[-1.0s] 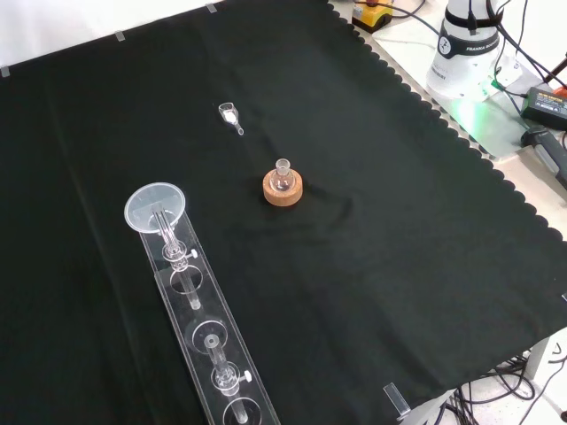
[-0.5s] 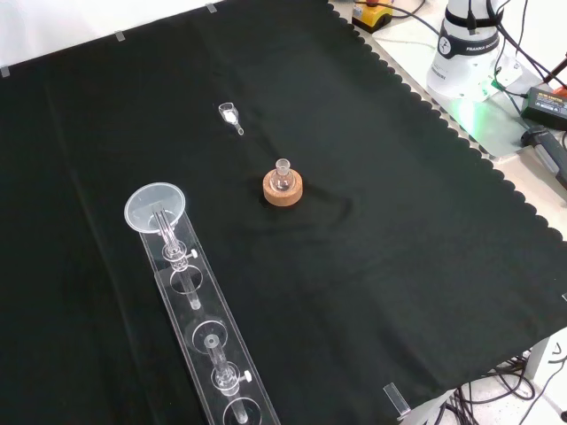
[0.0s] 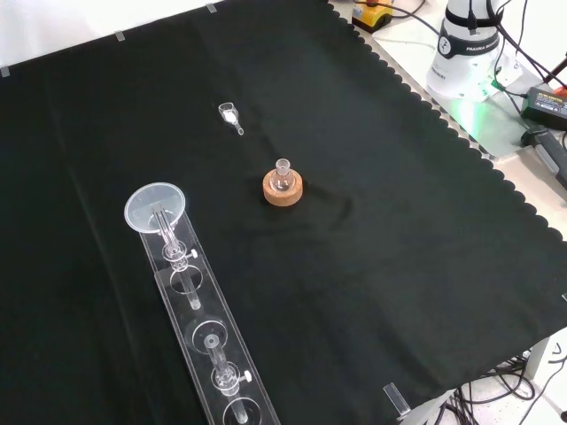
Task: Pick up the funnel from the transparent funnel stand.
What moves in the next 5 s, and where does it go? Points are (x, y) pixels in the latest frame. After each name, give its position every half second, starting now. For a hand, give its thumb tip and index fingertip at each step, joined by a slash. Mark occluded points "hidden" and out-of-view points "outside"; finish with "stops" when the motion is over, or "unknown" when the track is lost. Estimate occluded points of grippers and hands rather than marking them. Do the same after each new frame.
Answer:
white five-fingered robot hand: outside outside (255, 38)/(160, 1) (257, 73)/(145, 34) (197, 171)/(79, 141) (173, 194)/(68, 166) (178, 189)/(87, 160) (168, 190)/(82, 161) (169, 196)/(83, 175) (189, 223)/(102, 210) (198, 236)/(112, 221)

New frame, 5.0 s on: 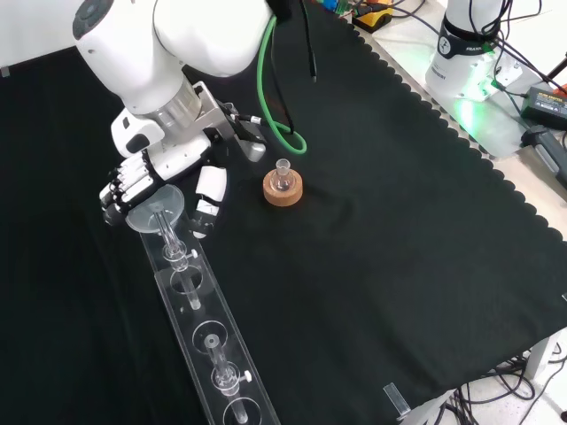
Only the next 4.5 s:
translucent plastic funnel: (157, 212) (161, 212) (165, 210) (166, 210) (167, 211) (168, 201) (176, 164) (200, 102) (225, 39) (239, 2)
glass tube with white stopcock: (227, 380) (230, 380) (230, 380) (229, 381) (214, 396) stops
white five-fingered robot hand: (198, 236)/(112, 221) (195, 237)/(115, 218) (188, 236)/(110, 208) (187, 237)/(117, 207) (185, 239)/(126, 212) (186, 231)/(127, 198) (184, 221)/(123, 184) outside outside outside

